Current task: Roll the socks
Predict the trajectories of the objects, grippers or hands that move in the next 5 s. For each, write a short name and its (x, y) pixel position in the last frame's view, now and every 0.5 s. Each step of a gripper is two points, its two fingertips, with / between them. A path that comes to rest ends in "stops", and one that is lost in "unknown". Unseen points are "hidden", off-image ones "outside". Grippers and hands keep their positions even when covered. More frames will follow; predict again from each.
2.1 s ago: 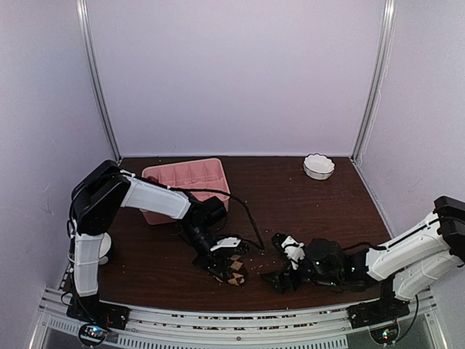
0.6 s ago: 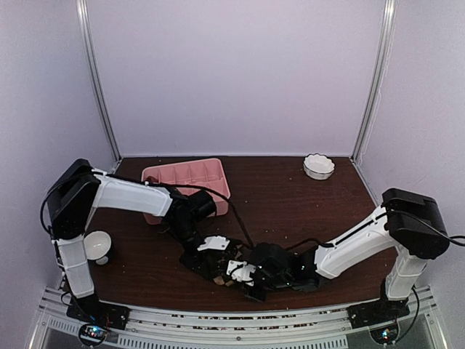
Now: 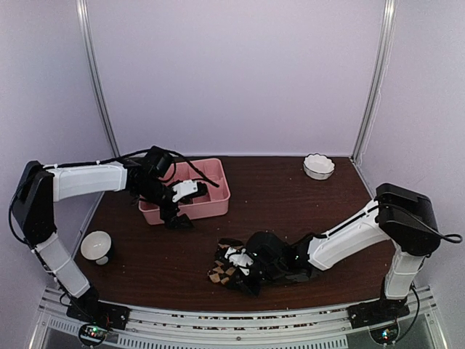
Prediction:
brown argyle sock: (226, 264) (227, 264) (227, 265) (229, 263) (231, 260) (232, 257) (232, 255) (232, 256) (232, 257) (229, 260) (220, 263)
left gripper: (193, 226)/(192, 222) (197, 250)/(194, 245) (209, 274)/(215, 267) (219, 277)/(227, 271) (224, 272)/(229, 267) (225, 268)/(229, 264) (225, 267)/(229, 262) (225, 267)/(229, 262) (223, 268)/(229, 262) (216, 270)/(227, 260) (203, 265)/(214, 257)
right gripper: (223, 285)/(227, 273) (226, 284)/(231, 274) (229, 282)/(233, 274) (235, 279)/(239, 273) (244, 275)/(248, 271) (259, 268)/(264, 266) (264, 265)/(270, 261) (239, 276)/(245, 265) (230, 272)/(237, 262) (227, 275)/(233, 265) (219, 281)/(224, 272)

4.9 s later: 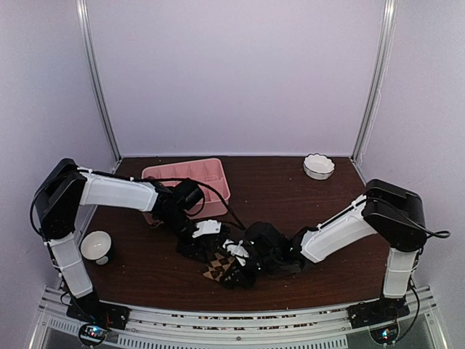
brown argyle sock: (221, 264) (219, 262) (220, 261) (223, 261) (232, 258) (235, 255) (228, 264) (227, 265) (227, 266) (224, 266) (221, 266)
left gripper: (204, 262)/(216, 255) (201, 275)/(211, 260) (205, 275)/(219, 265) (210, 274)/(222, 266) (224, 267)/(230, 262) (225, 265)/(230, 260) (221, 274)/(225, 270) (221, 275)/(225, 270) (221, 275)/(225, 270) (211, 267)/(214, 262) (200, 257)/(203, 251)
right gripper: (219, 282)/(225, 273) (218, 278)/(222, 270) (219, 277)/(223, 270) (222, 276)/(226, 269) (234, 273)/(238, 267) (265, 267)/(271, 264) (272, 266)/(277, 265) (232, 287)/(238, 275) (224, 280)/(231, 271) (221, 277)/(227, 268) (218, 275)/(224, 267)

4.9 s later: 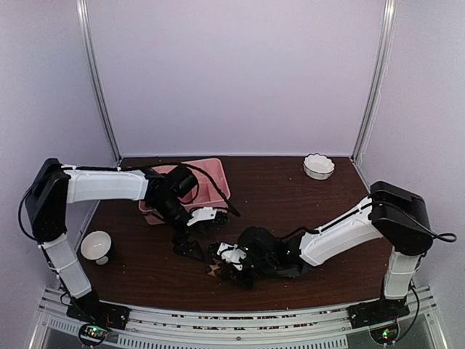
brown argyle sock: (222, 266) (219, 268) (220, 267) (223, 267) (227, 266) (231, 264) (235, 263) (233, 263) (229, 266) (225, 268) (222, 268)
left gripper: (202, 260)/(204, 254) (189, 231)/(191, 227) (200, 261)/(209, 254) (211, 279)/(223, 271) (217, 278)/(227, 271) (220, 274)/(229, 267) (222, 271)/(230, 263) (223, 271)/(231, 264) (216, 269)/(226, 262) (209, 267)/(221, 259) (207, 271)/(220, 262)
right gripper: (219, 275)/(225, 266) (216, 278)/(221, 270) (221, 276)/(225, 268) (226, 274)/(230, 267) (235, 273)/(239, 267) (250, 273)/(255, 269) (265, 273)/(271, 271) (240, 277)/(245, 266) (232, 277)/(238, 266) (226, 276)/(232, 267) (223, 274)/(229, 266)

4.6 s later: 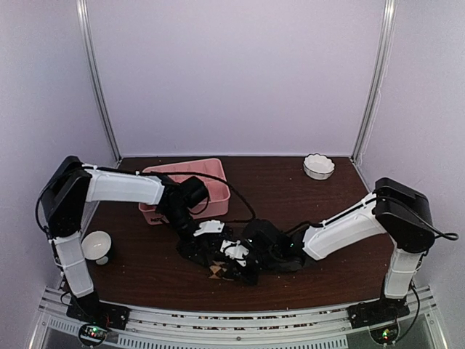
brown argyle sock: (224, 269) (222, 268) (220, 266) (229, 264) (237, 262) (234, 266) (232, 274) hidden hidden (226, 275) (223, 275)
left gripper: (207, 266)/(219, 259) (207, 273)/(220, 263) (206, 279)/(220, 268) (218, 275)/(230, 265) (227, 270)/(236, 262) (225, 273)/(234, 267) (222, 279)/(232, 276) (220, 281)/(231, 279) (219, 280)/(230, 277) (209, 259)/(210, 254) (188, 202)/(184, 197)
right gripper: (225, 276)/(230, 267) (223, 273)/(228, 265) (221, 270)/(226, 264) (233, 269)/(237, 262) (245, 268)/(249, 263) (247, 273)/(252, 268) (244, 283)/(249, 275) (239, 287)/(244, 277) (231, 285)/(236, 275) (223, 281)/(228, 273) (220, 278)/(224, 271)

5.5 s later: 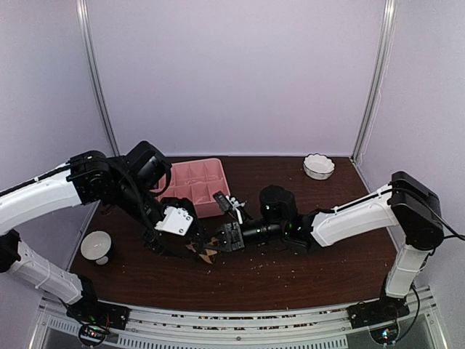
brown argyle sock: (204, 250) (201, 242) hidden (204, 211) (205, 218) (203, 225) (197, 222) (199, 212) (193, 198) (163, 188) (144, 190)
left gripper: (190, 257)/(204, 244) (195, 251)/(206, 241) (201, 246)/(208, 238) (200, 230)/(205, 222) (199, 228)/(204, 219) (197, 236)/(203, 226) (191, 235)/(197, 224) (189, 225)/(191, 216) (186, 212)/(185, 202) (162, 200)/(163, 191) (146, 200)/(150, 193)
right gripper: (206, 247)/(210, 238) (203, 239)/(206, 230) (206, 242)/(208, 233) (221, 226)/(223, 220) (227, 222)/(230, 219) (213, 233)/(217, 227) (203, 230)/(206, 224) (206, 220)/(210, 215) (200, 209)/(204, 204) (213, 206)/(218, 202) (228, 210)/(235, 209)

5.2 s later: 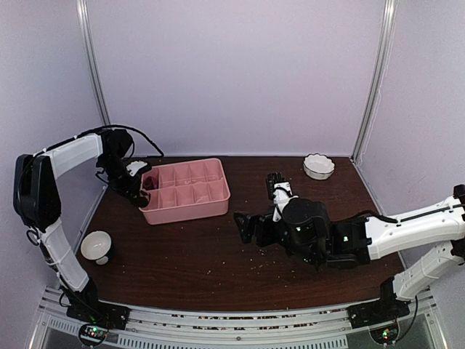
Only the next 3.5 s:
left gripper: (145, 205)/(150, 198) (147, 206)/(153, 201) (151, 204)/(157, 199) (152, 194)/(157, 187) (139, 196)/(145, 186) (125, 209)/(132, 193) (127, 209)/(131, 192) (122, 210)/(124, 191)
right gripper: (234, 214)/(240, 214) (234, 218)/(241, 218) (234, 221)/(242, 221) (243, 221)/(250, 221) (288, 223)/(295, 214) (350, 226)/(355, 207) (357, 222)/(361, 207) (348, 208)/(351, 190)

